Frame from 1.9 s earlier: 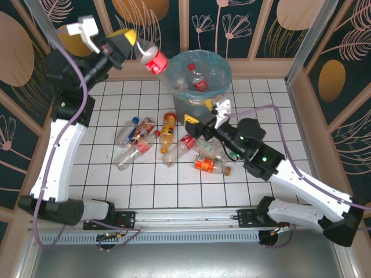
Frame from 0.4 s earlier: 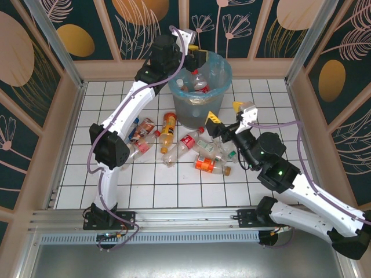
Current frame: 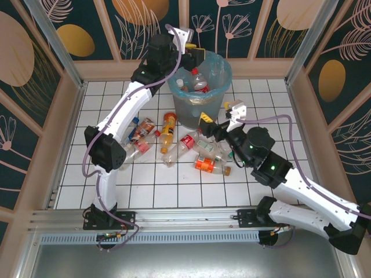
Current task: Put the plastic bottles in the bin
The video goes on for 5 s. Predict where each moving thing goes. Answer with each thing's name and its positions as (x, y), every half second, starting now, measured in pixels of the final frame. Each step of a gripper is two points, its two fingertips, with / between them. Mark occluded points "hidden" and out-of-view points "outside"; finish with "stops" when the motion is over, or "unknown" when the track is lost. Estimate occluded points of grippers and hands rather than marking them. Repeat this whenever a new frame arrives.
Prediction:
clear bottle with red cap: (136, 151) (136, 151) (136, 151) (137, 152) (138, 153) (140, 137) (143, 116) (147, 114) (150, 109) (155, 100) (172, 89)
robot's left gripper: (195, 46)/(203, 50) (154, 52)/(166, 53) (128, 120)/(144, 123) (132, 140)/(147, 146) (134, 148)/(145, 153) (136, 140)/(146, 144) (132, 112)/(143, 118) (145, 111)/(154, 118) (148, 111)/(155, 119) (138, 110)/(157, 127) (133, 110)/(154, 124)
robot's right gripper: (203, 113)/(224, 104) (171, 123)/(183, 113) (167, 128)/(176, 121) (180, 128)/(190, 121) (179, 129)/(190, 122) (179, 126)/(189, 120) (172, 114)/(183, 103) (159, 97)/(166, 86) (153, 96)/(157, 88) (156, 84)/(159, 80) (195, 31)/(201, 27)

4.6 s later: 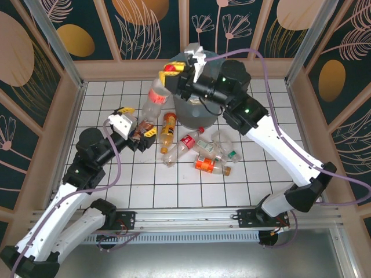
clear bottle with red cap: (156, 98) (174, 88) (192, 77) (192, 85) (194, 90) (194, 90) (192, 91) stops
robot's left gripper: (135, 110)/(155, 127) (133, 111)/(154, 124) (133, 110)/(154, 124) (133, 111)/(154, 124) (132, 111)/(154, 124) (133, 111)/(154, 124) (132, 111)/(153, 124) (132, 111)/(153, 124) (128, 107)/(150, 115) (150, 120)/(166, 127) (170, 135)/(183, 144)
robot's right gripper: (161, 74)/(165, 69) (195, 32)/(202, 30) (189, 56)/(194, 53) (189, 66)/(193, 64) (191, 74)/(195, 72) (188, 72)/(196, 67) (191, 74)/(191, 74) (183, 76)/(186, 75) (188, 71)/(194, 68) (197, 98)/(204, 94) (209, 95)/(217, 91)

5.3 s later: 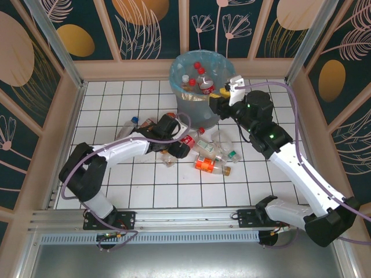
clear cola bottle with red label: (181, 148) (181, 148) (179, 142) (175, 133) (176, 132) (176, 132) (183, 109) (196, 72) (205, 45) (201, 60) (199, 64)
robot's left gripper: (173, 142)/(186, 150) (174, 147)/(185, 155) (171, 146)/(180, 152) (164, 135)/(172, 144) (169, 133)/(175, 144) (169, 131)/(175, 143) (170, 131)/(176, 144) (155, 119)/(172, 140) (145, 111)/(166, 128) stops
robot's right gripper: (211, 95)/(220, 91) (212, 97)/(222, 92) (213, 97)/(223, 93) (206, 97)/(217, 90) (192, 113)/(195, 99) (190, 119)/(190, 109) (192, 116)/(191, 108) (192, 93)/(193, 88) (223, 17)/(229, 16) (205, 38)/(210, 37) (203, 36)/(208, 35)

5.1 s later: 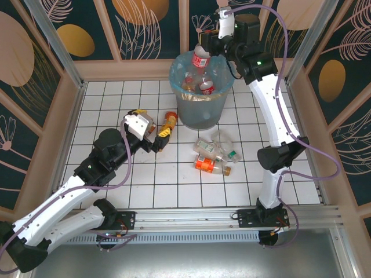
clear cola bottle with red label: (206, 86) (206, 86) (206, 86) (207, 87) (209, 87) (209, 87) (211, 87) (212, 87) stops
clear cola bottle with red label: (199, 64) (202, 72) (202, 81) (196, 88) (193, 89) (190, 87) (196, 86) (202, 85) (204, 84) stops
robot's left gripper: (147, 112)/(168, 128) (146, 112)/(167, 127) (146, 112)/(167, 127) (144, 112)/(165, 127) (143, 112)/(165, 126) (143, 112)/(165, 126) (142, 113)/(164, 127) (142, 114)/(164, 128) (141, 113)/(163, 127) (149, 110)/(170, 119) (188, 133)/(195, 154)
robot's right gripper: (203, 36)/(208, 35) (210, 37)/(216, 36) (202, 58)/(207, 57) (194, 73)/(198, 71) (189, 72)/(199, 66) (181, 53)/(185, 51) (180, 76)/(181, 75) (186, 87)/(187, 86) (187, 70)/(194, 67) (204, 87)/(213, 83) (218, 96)/(229, 92)

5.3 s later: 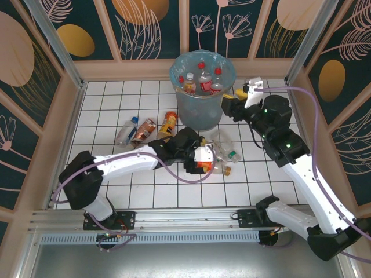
clear bottle with orange label and gold cap: (212, 166) (212, 167) (212, 168) (213, 147) (210, 130) (204, 126) (198, 121) (199, 91) (201, 70) (201, 77) (202, 84)
robot's left gripper: (205, 145)/(206, 167) (206, 156)/(204, 174) (203, 162)/(201, 174) (205, 144)/(206, 158) (192, 124)/(200, 138) (190, 120)/(198, 133) (188, 118)/(199, 135) (165, 106)/(187, 125) (158, 108)/(181, 126) stops
robot's right gripper: (224, 95)/(236, 92) (227, 98)/(239, 94) (227, 98)/(239, 95) (223, 98)/(235, 93) (213, 105)/(220, 91) (208, 111)/(210, 100) (204, 111)/(206, 102) (210, 48)/(218, 43) (201, 64)/(208, 61) (203, 76)/(210, 74) (198, 81)/(207, 78)

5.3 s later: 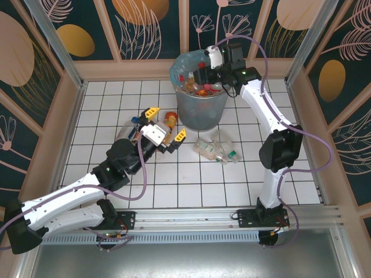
orange juice bottle with yellow cap: (166, 131) (166, 131) (166, 131) (166, 131) (167, 131) (167, 131) (167, 127) (167, 123) (167, 119) (167, 115) (166, 113)
robot's left gripper: (161, 110)/(183, 128) (154, 106)/(178, 121) (140, 100)/(164, 106) (152, 119)/(171, 123) (160, 127)/(176, 131) (163, 130)/(173, 132) (144, 107)/(155, 108) (151, 110)/(160, 118) (164, 119)/(170, 130) (163, 120)/(169, 132) (149, 106)/(165, 126)
robot's right gripper: (195, 75)/(206, 72) (192, 74)/(201, 72) (215, 95)/(226, 93) (217, 93)/(229, 91) (222, 94)/(235, 93) (224, 94)/(237, 92) (222, 92)/(235, 90) (188, 104)/(193, 91) (169, 113)/(172, 96) (163, 117)/(164, 104) (170, 78)/(178, 67)

